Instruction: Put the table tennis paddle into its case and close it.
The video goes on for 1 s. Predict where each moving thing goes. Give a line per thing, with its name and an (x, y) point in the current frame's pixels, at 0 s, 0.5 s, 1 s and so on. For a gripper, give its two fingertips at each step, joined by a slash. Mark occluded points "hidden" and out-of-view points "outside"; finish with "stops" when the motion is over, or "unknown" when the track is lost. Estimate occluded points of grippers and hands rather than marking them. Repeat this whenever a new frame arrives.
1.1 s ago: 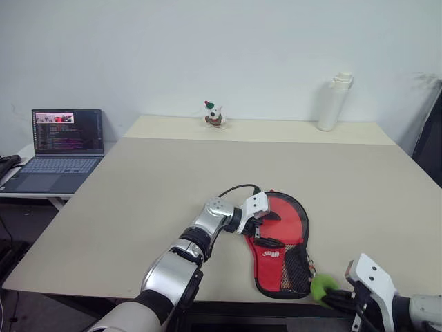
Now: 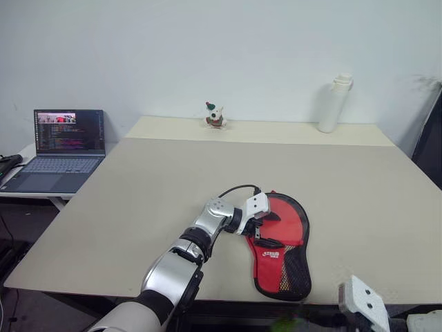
green plush zipper charm: (287, 324) (283, 309) (290, 310)
left gripper: (281, 219)/(285, 246) (274, 216)/(277, 243) (225, 207)/(238, 230)
right gripper: (300, 312)/(298, 317) (318, 221)/(311, 236) (314, 194)/(307, 203)

